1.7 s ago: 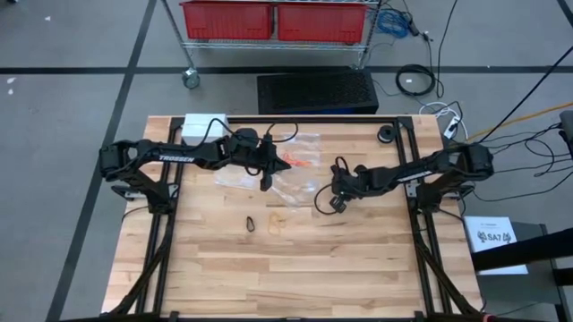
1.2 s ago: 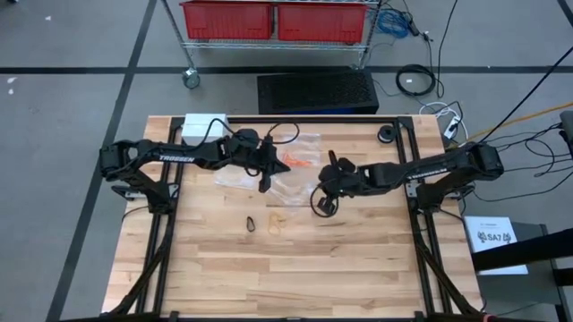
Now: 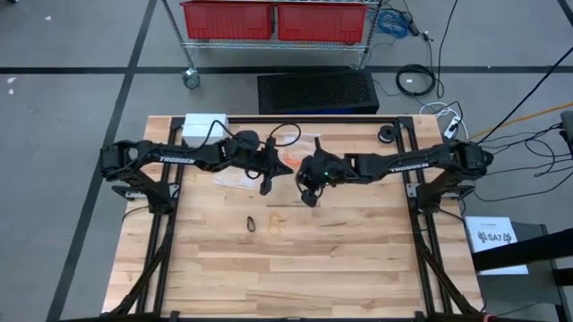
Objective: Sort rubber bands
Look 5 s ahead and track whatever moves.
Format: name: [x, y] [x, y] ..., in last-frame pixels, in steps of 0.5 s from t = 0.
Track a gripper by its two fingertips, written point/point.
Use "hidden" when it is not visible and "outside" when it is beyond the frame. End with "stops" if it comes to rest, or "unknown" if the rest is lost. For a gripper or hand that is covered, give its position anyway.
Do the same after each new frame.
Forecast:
clear plastic zip bag: [297, 182] [298, 180] [299, 179] [302, 177] [303, 177] [303, 177] [303, 176] stops
robot's right gripper: [295, 180]/[295, 180] [295, 179]/[298, 173] [301, 176]/[303, 170] [325, 174]/[327, 169] [324, 186]/[324, 186] [314, 180]/[314, 180] [313, 179]/[313, 179] [334, 187]/[334, 187] [333, 189]/[336, 185] [331, 189]/[337, 181] [329, 185]/[329, 184]

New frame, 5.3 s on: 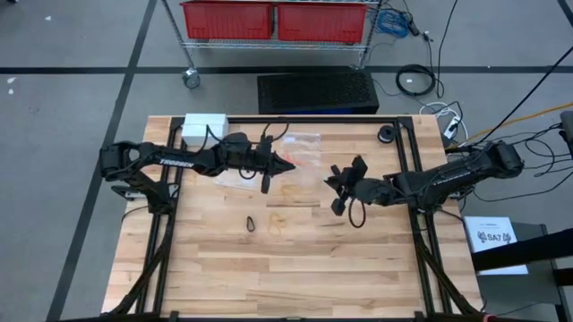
clear plastic zip bag: [306, 170] [306, 169] [288, 155] [271, 149] [271, 152] [270, 152] [271, 153] [273, 157] [276, 161] stops
robot's left gripper: [295, 167]/[295, 167] [294, 165]/[294, 165] [276, 143]/[276, 143] [257, 135]/[257, 135] [256, 137]/[256, 137] [256, 138]/[256, 138] [256, 139]/[256, 139] [258, 146]/[258, 146] [261, 156]/[261, 156] stops
robot's right gripper: [325, 180]/[325, 180] [323, 181]/[324, 180] [324, 187]/[329, 180] [295, 194]/[303, 184] [280, 194]/[288, 180] [288, 197]/[293, 185] [292, 200]/[293, 199] [287, 179]/[287, 179] [283, 155]/[283, 155] [279, 163]/[279, 163] [284, 156]/[284, 156]

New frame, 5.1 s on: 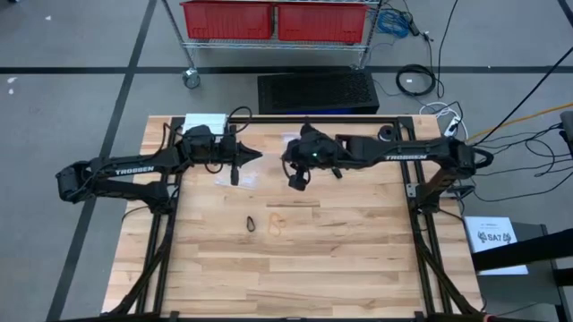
yellow rubber band: [277, 224] [277, 224] [277, 224] [277, 224] [277, 224] hidden hidden hidden hidden hidden [284, 144]
robot's right gripper: [283, 158]/[283, 158] [281, 156]/[281, 156] [273, 161]/[273, 160] [274, 161]/[275, 154] [289, 184]/[291, 177] [275, 220]/[280, 211] [269, 221]/[279, 209] [272, 214]/[277, 208] [282, 204]/[282, 204] [281, 177]/[281, 177] [284, 146]/[284, 146]

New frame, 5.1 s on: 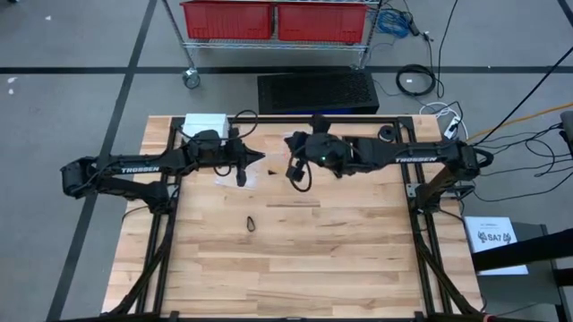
yellow rubber band: [284, 144] [283, 140] [284, 141] [284, 142] [286, 145] hidden [274, 167] stops
robot's right gripper: [286, 139]/[286, 139] [286, 132]/[286, 132] [287, 133]/[287, 133] [287, 134]/[287, 134] [285, 145]/[285, 145] [282, 155]/[282, 155] [279, 164]/[279, 163] [279, 166]/[279, 166] [282, 161]/[282, 161] stops

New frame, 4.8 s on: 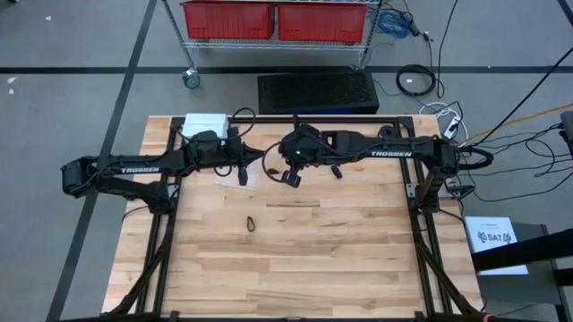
clear plastic zip bag: [280, 161] [280, 161] [280, 161] [281, 162] [283, 163] [285, 164] [288, 164] [288, 164] [289, 164] [289, 166] [297, 178]
yellow rubber band: hidden hidden hidden hidden hidden hidden [293, 166] [294, 165] [294, 165] [294, 166] [298, 179]
yellow rubber band: [278, 167] [277, 167] [276, 167] hidden hidden hidden [290, 165] [291, 165] [292, 165] [292, 165] [296, 179]
robot's left gripper: [265, 153]/[265, 153] [265, 153]/[265, 153] [265, 153]/[265, 153] [265, 153]/[265, 153] [266, 156]/[266, 156] [272, 158]/[272, 158] [272, 157]/[272, 157] [271, 155]/[271, 155] [271, 155]/[271, 155] [274, 163]/[274, 163] [272, 155]/[273, 159]
robot's right gripper: [284, 157]/[284, 157] [283, 158]/[283, 158] [282, 160]/[282, 160] [279, 157]/[279, 157] [277, 156]/[279, 152] [282, 153]/[285, 145] [316, 171]/[318, 165] [310, 180]/[313, 174] [307, 171]/[309, 169] [302, 166]/[302, 166] [315, 181]/[315, 181]

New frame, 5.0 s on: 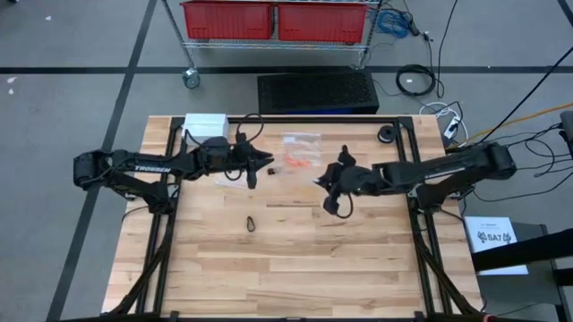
clear plastic zip bag: [297, 178] [329, 206] [330, 215] [313, 218] [314, 220] [314, 221] [314, 221] [314, 222] [311, 216] [315, 177] [304, 167]
yellow rubber band: [298, 179] hidden hidden [321, 227] [321, 229] [321, 230] [321, 230] [321, 230] [316, 224] hidden hidden
yellow rubber band: [296, 179] hidden hidden [321, 228] [321, 230] [321, 231] [321, 231] [321, 231] [315, 224] hidden hidden
robot's left gripper: [272, 155]/[273, 159] [269, 161]/[271, 167] [271, 168]/[272, 174] [272, 173]/[273, 179] [267, 180]/[268, 186] [269, 168]/[270, 173] [264, 161]/[264, 163] [264, 163]/[264, 167] [263, 162]/[264, 167] [264, 157]/[265, 162] [277, 160]/[278, 170]
robot's right gripper: [315, 181]/[315, 181] [346, 197]/[346, 197] [358, 210]/[358, 210] [313, 216]/[318, 211] [312, 207]/[319, 197] [325, 201]/[327, 199] [312, 193]/[313, 190] [304, 204]/[303, 194] [299, 197]/[299, 197] [303, 173]/[303, 173] [302, 168]/[302, 168]

